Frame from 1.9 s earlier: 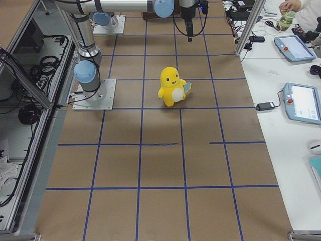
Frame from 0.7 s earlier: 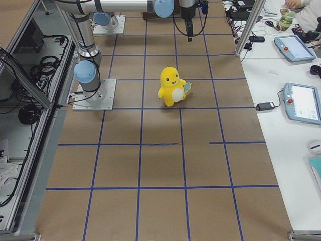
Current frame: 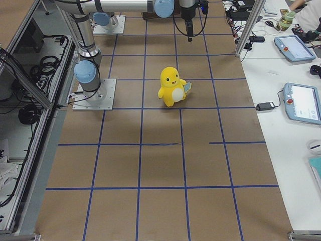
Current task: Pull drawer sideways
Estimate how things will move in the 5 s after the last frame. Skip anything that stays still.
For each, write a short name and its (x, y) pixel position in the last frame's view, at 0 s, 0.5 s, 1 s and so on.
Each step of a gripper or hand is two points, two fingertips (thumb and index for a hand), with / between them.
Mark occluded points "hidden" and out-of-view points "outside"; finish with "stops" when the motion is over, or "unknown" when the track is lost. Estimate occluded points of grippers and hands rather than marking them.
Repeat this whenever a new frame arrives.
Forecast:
robot's left gripper: outside outside/(162, 4) outside/(159, 10) outside/(160, 7) outside/(161, 5) outside/(162, 2) outside/(163, 1) outside stops

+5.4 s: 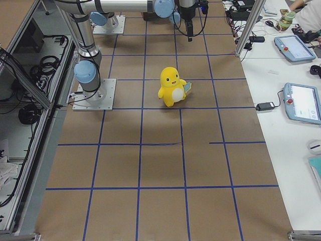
robot's left gripper: outside outside/(166, 0) outside/(166, 1) outside/(167, 2) (168, 1)/(167, 4) (168, 2)/(167, 4) (168, 2)/(167, 4) outside/(168, 1) outside outside outside

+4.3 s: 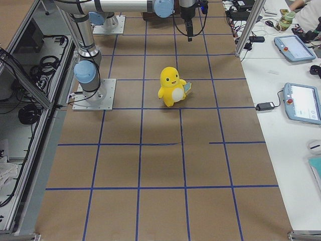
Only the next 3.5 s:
person's hand: outside outside outside outside outside (290, 4)/(288, 8) (284, 3)/(282, 5) (278, 1)/(276, 3)

